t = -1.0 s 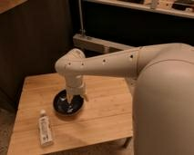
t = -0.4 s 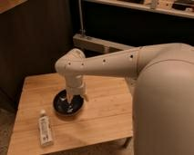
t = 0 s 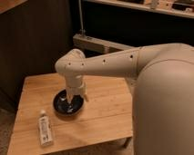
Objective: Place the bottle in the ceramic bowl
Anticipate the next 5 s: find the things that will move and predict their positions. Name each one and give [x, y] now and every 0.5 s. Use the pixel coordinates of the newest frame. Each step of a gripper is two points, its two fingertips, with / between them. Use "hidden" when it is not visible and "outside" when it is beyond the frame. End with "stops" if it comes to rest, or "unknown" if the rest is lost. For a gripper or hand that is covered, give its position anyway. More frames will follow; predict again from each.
robot's right gripper: [69, 100]/[88, 99] [69, 100]/[88, 99] [69, 100]/[88, 98] [64, 98]/[83, 95] [52, 97]/[71, 93] [33, 115]/[54, 108] [26, 122]/[47, 114] [33, 118]/[52, 111] [30, 119]/[48, 113] [29, 121]/[46, 112] [32, 123]/[50, 113]

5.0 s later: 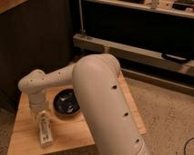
white labeled plastic bottle: [45, 129] [45, 129] [45, 129] [45, 129] [45, 129] [45, 129] [46, 127] [49, 116] [52, 105] [61, 95] [65, 93]
robot's right gripper: [32, 123]/[50, 113] [37, 122]/[54, 113] [36, 124]/[54, 116] [35, 126]/[53, 118] [33, 127]/[51, 118] [33, 127]/[50, 119] [41, 122]/[46, 119] [45, 114]/[46, 114] [50, 97]/[51, 97] [59, 85]/[60, 84] [57, 86]/[67, 83]

